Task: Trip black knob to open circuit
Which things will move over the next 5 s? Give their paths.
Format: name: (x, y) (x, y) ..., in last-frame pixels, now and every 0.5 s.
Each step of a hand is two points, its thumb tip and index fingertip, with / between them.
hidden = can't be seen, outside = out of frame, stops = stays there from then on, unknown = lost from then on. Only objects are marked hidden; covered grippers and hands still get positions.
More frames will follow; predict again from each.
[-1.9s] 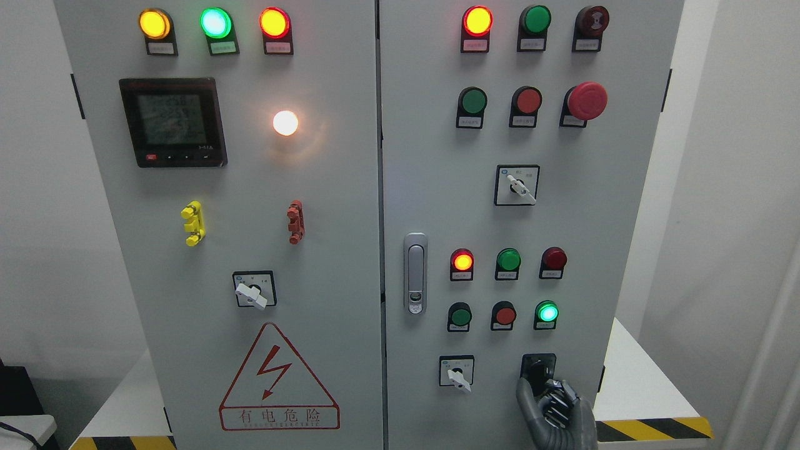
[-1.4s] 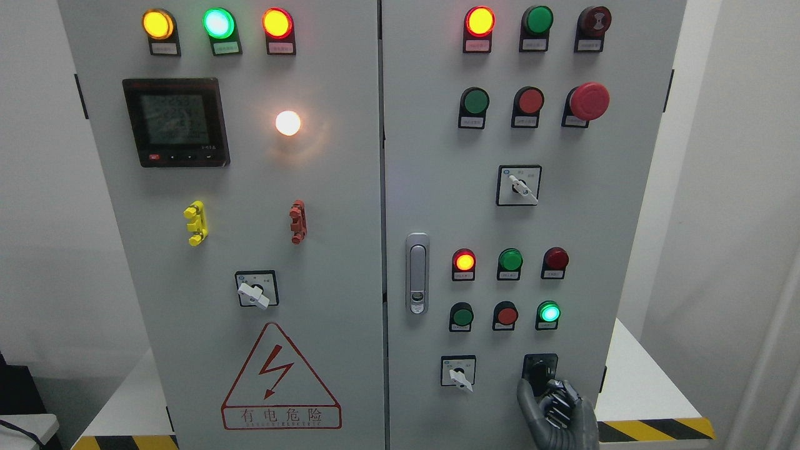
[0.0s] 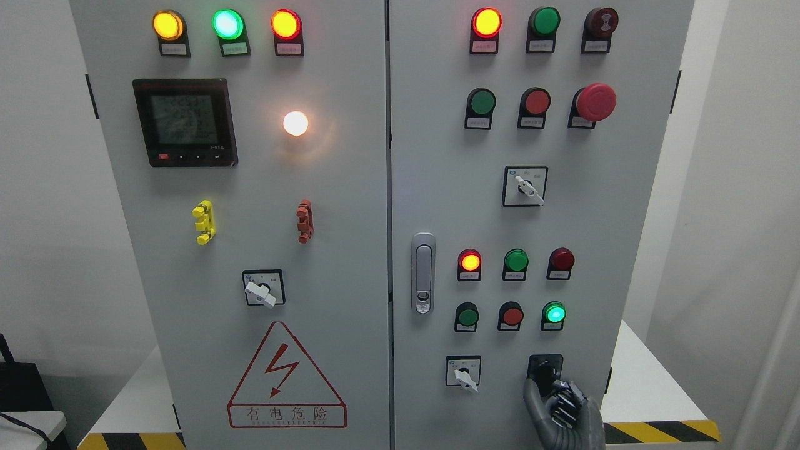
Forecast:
right robot hand: (530, 381)/(555, 384) (534, 382)/(556, 384) (538, 382)/(557, 384) (542, 382)/(559, 384) (542, 383)/(559, 384) (543, 385)/(557, 383) (544, 388)/(554, 380) (546, 394)/(554, 381) (555, 420)/(570, 397) (565, 442)/(586, 408) outside

